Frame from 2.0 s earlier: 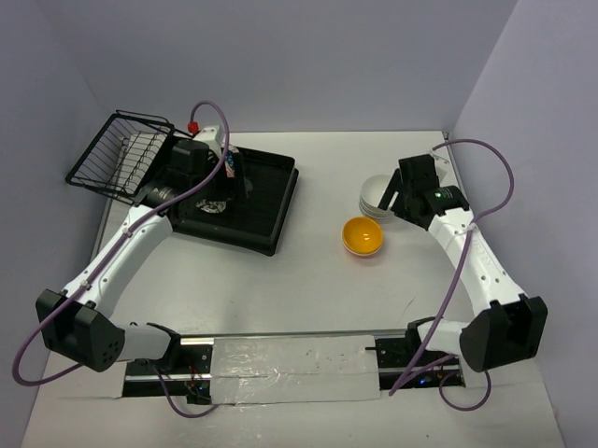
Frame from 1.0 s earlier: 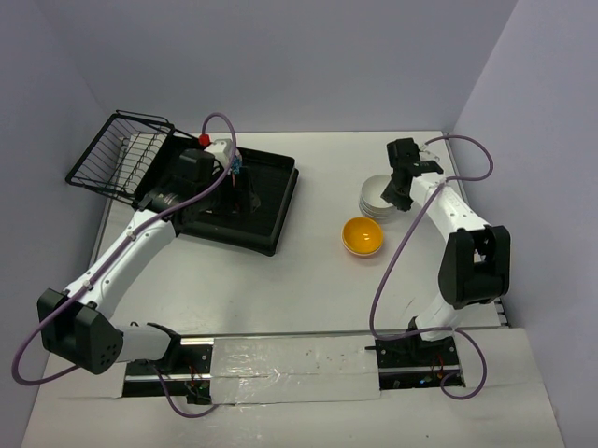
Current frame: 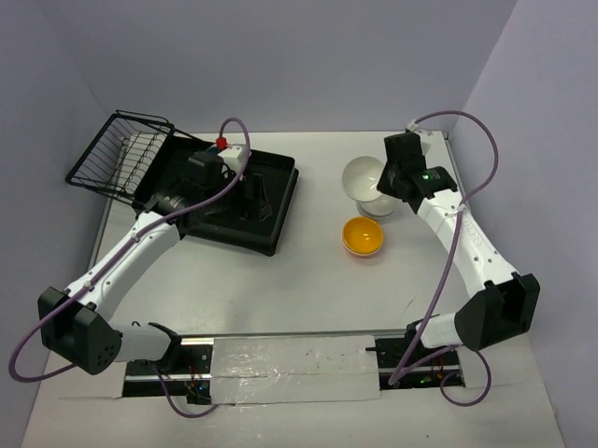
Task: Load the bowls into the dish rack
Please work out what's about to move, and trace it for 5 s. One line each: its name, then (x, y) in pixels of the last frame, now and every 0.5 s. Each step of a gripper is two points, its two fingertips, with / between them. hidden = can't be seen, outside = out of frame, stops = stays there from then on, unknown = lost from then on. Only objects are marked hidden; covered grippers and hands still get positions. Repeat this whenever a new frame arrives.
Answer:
white bowl: (363, 179) (333, 196) (331, 197) (330, 198) (328, 201) (317, 197) (274, 168) (269, 160) (267, 156) stops
robot's left gripper: (242, 206)/(271, 210) (264, 192)/(290, 194) (287, 187)/(312, 187) (299, 192)/(316, 193) (309, 199)/(313, 200) (298, 194)/(300, 195) (247, 154)/(249, 155) (244, 133)/(246, 135) (251, 145)/(252, 146) (253, 136)/(254, 137) (253, 138)/(254, 139)
robot's right gripper: (388, 185)/(388, 186) (358, 198)/(359, 198) (357, 199)/(358, 199) (357, 203)/(357, 203) (355, 205)/(355, 205) (333, 197)/(359, 203) (350, 204)/(382, 211) (372, 206)/(405, 215) (380, 213)/(414, 222) (381, 217)/(415, 224) (378, 218)/(413, 225)

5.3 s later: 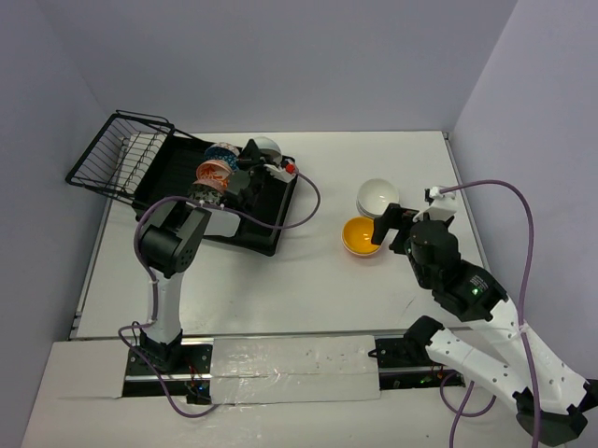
white bowl: (264, 152) (263, 156) (263, 157) (264, 158) (264, 160) (266, 165) (266, 168) (266, 169) (266, 170) hidden (264, 170)
robot's left gripper: (253, 140)/(254, 141) (253, 144)/(254, 145) (254, 145)/(255, 146) (255, 148)/(256, 149) (256, 150)/(257, 151) (255, 151)/(259, 156) (252, 149)/(262, 164) (253, 150)/(265, 167) (248, 152)/(264, 176) (265, 142)/(296, 166) (308, 165)/(337, 185)
robot's right gripper: (376, 219)/(411, 225) (373, 220)/(408, 225) (372, 221)/(408, 225) (371, 222)/(406, 225) (371, 222)/(406, 226) (371, 222)/(406, 226) (372, 222)/(407, 225) (375, 221)/(409, 225) (380, 222)/(414, 227) (380, 219)/(415, 229) (398, 217)/(425, 232)

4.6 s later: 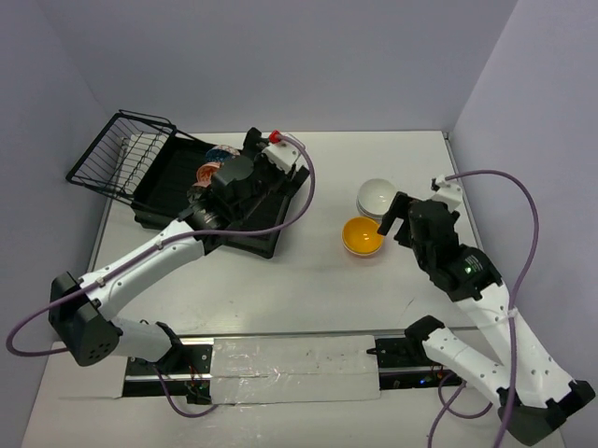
white bowl: (377, 198) (377, 198) (377, 198) (377, 198) (378, 196) (378, 189) (363, 188) (329, 207) (307, 222) (309, 230) (309, 235)
robot's left gripper: (271, 141)/(303, 165) (307, 170)/(337, 190) (299, 184)/(328, 202) (284, 197)/(314, 215) (276, 200)/(306, 218) (276, 201)/(305, 219) (276, 203)/(301, 229) (287, 225)/(293, 258) (295, 237)/(293, 267) (296, 241)/(292, 265) (300, 243)/(296, 262)
robot's right gripper: (385, 217)/(419, 228) (398, 216)/(424, 232) (392, 200)/(406, 211) (393, 200)/(400, 206) (397, 203)/(398, 204) (399, 200)/(399, 200) (378, 187)/(378, 187) (336, 214)/(336, 214) (330, 216)/(330, 216) (331, 222)/(331, 222) (330, 225)/(330, 225)

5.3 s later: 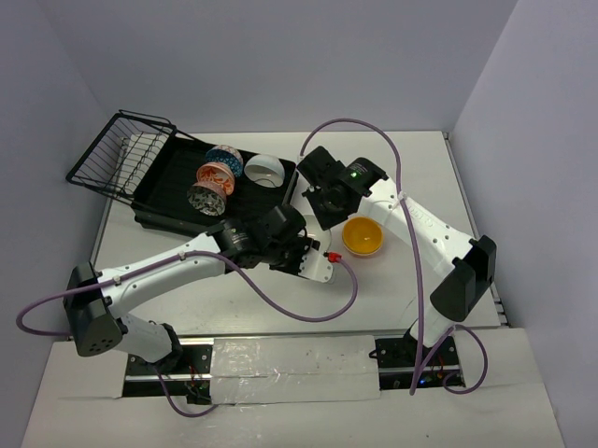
white bowl: (308, 237) (308, 239) (308, 240) (304, 242) (281, 215) (272, 190) (262, 180) (253, 186) (256, 187) (260, 182) (260, 182)
robot's left gripper: (302, 250)/(299, 263) (301, 261)/(300, 263) (300, 264)/(300, 265) (299, 266)/(298, 268) (298, 234)/(298, 235) (280, 188)/(281, 188) (264, 169)/(264, 169) (258, 178)/(258, 177) (262, 178)/(262, 178) (266, 173)/(267, 172) (267, 173)/(267, 173)
robot's right gripper: (328, 226)/(328, 226) (328, 226)/(328, 226) (320, 231)/(333, 223) (320, 227)/(351, 212) (365, 186)/(401, 190) (369, 196)/(402, 203) (384, 204)/(418, 210) (393, 208)/(430, 210) stops

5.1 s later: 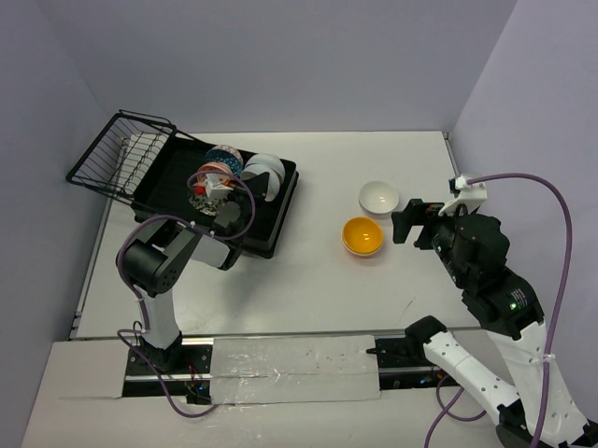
white bowl: (378, 199) (378, 199) (378, 199) (378, 199) (378, 199) (378, 199) (378, 195) (371, 184) (319, 218) (317, 230) (316, 243)
robot's left gripper: (267, 173)/(267, 173) (260, 187)/(264, 181) (249, 173)/(255, 164) (229, 160)/(256, 155) (206, 180)/(241, 189) (208, 186)/(243, 200) (216, 189)/(248, 206) (240, 192)/(264, 222) (296, 219)/(299, 258) (309, 265)/(298, 294) (302, 264)/(293, 284)
robot's right gripper: (394, 212)/(431, 212) (392, 213)/(429, 213) (383, 210)/(419, 216) (383, 200)/(406, 217) (375, 202)/(392, 216) (381, 203)/(393, 214) (392, 208)/(393, 209) (391, 184)/(391, 184) (340, 213)/(340, 213) (332, 231)/(333, 230) (329, 235)/(330, 235)

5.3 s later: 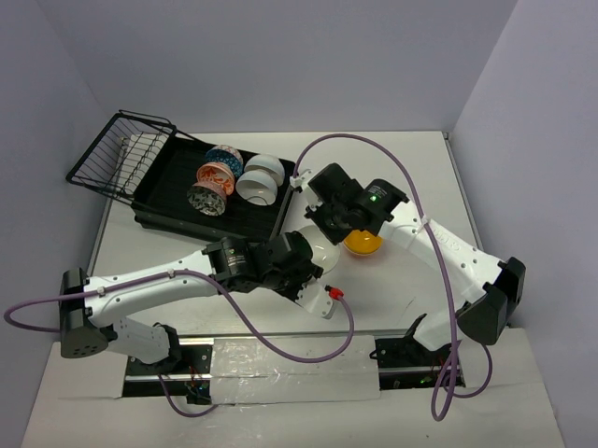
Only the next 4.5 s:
white bowl: (316, 249) (313, 254) (312, 257) (302, 255) (275, 226) (254, 204) (252, 207) (252, 207) (252, 202) (254, 199)
robot's left gripper: (302, 266)/(295, 281) (302, 276)/(301, 277) (300, 280)/(300, 280) (297, 284)/(296, 284) (290, 218)/(291, 218) (262, 200)/(262, 200) (262, 197)/(262, 197) (265, 201)/(265, 201) (264, 194)/(264, 194) (265, 192)/(265, 192)
robot's right gripper: (329, 236)/(329, 235) (326, 237)/(327, 237) (316, 251)/(334, 230) (325, 221)/(355, 198) (370, 183)/(410, 179) (367, 195)/(405, 191) (371, 204)/(409, 197) (372, 208)/(411, 201) stops

